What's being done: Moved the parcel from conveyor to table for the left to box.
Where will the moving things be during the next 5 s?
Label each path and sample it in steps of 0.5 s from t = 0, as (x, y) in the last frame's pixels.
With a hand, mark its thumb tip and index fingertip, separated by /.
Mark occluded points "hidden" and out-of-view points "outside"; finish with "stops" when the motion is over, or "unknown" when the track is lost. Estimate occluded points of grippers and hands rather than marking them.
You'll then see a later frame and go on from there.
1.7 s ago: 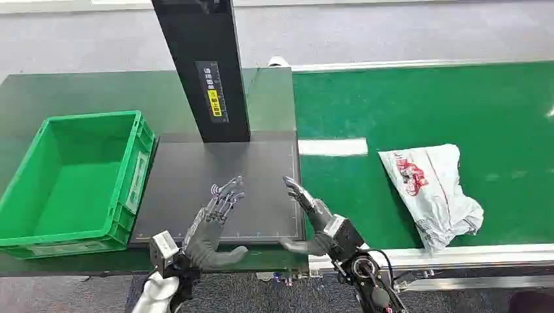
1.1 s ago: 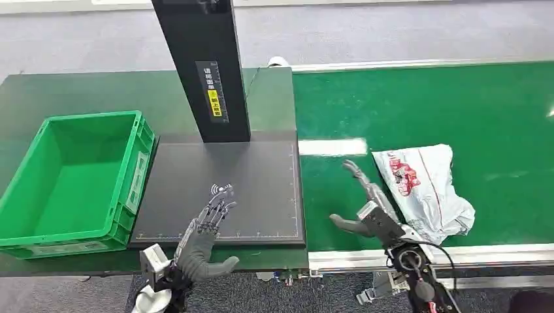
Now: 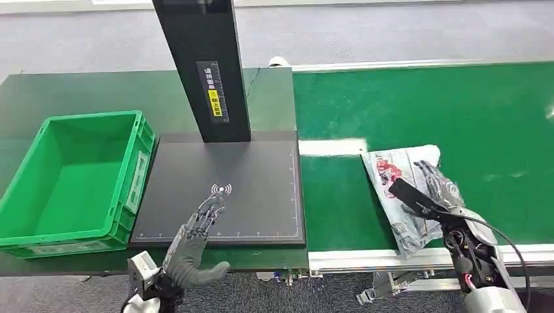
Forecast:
white plastic parcel with red print: (412, 196) (410, 198) (409, 199) (401, 197) (383, 187) (351, 186) (313, 191) (274, 197) (268, 199) stops
left robot hand: (228, 265)/(221, 193) (235, 261)/(228, 189) (239, 260)/(232, 188) (235, 264)/(227, 192) (228, 260)/(218, 187) (227, 255)/(218, 182) (231, 254)/(223, 181) (235, 254)/(228, 181) (235, 253)/(227, 181) (236, 246)/(228, 177) (239, 230)/(236, 164)
right robot hand: (398, 195)/(417, 163) (397, 205)/(412, 182) (395, 210)/(408, 194) (386, 206)/(396, 187) (373, 199)/(386, 168) (347, 198)/(357, 163) (311, 203)/(313, 169) (275, 207)/(268, 176) (288, 200)/(301, 149) (304, 195)/(339, 129) (309, 197)/(353, 131)

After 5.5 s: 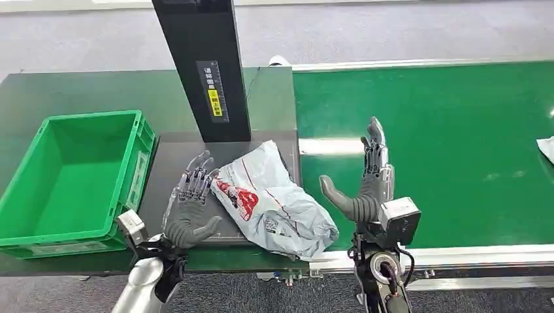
white plastic parcel with red print: (270, 201) (270, 201) (270, 201) (270, 201) (270, 201) (268, 204) (258, 203) (233, 194) (208, 184) (146, 162) (87, 142)
white plastic parcel with red print: (548, 150) (547, 154) (545, 157) (544, 160) (542, 163) (541, 167) (539, 171) (538, 175) (536, 178) (534, 182) (532, 185)
left robot hand: (219, 219)/(208, 152) (237, 230)/(223, 166) (251, 241)/(236, 176) (257, 241)/(245, 180) (259, 234)/(248, 186) (254, 221)/(239, 199) (246, 220)/(230, 198) (209, 214)/(191, 182) (173, 207)/(153, 167) (119, 189)/(95, 155) (72, 174)/(43, 147)
right robot hand: (323, 178)/(373, 118) (327, 179)/(375, 124) (332, 184)/(378, 133) (333, 188)/(379, 137) (331, 190)/(375, 138) (327, 191)/(369, 140) (327, 191)/(368, 141) (327, 193)/(366, 143) (326, 194)/(365, 145) (327, 197)/(365, 149) (328, 200)/(365, 152)

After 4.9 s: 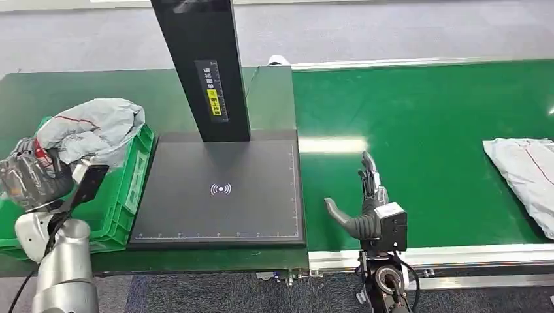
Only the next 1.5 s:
white plastic parcel with red print: (89, 141) (86, 159) (89, 180) (89, 181)
white plastic parcel with red print: (532, 184) (529, 187) (525, 188) (522, 188)
left robot hand: (73, 173)/(45, 145) (77, 177)/(37, 143) (104, 175)/(52, 133) (129, 171)/(76, 136)

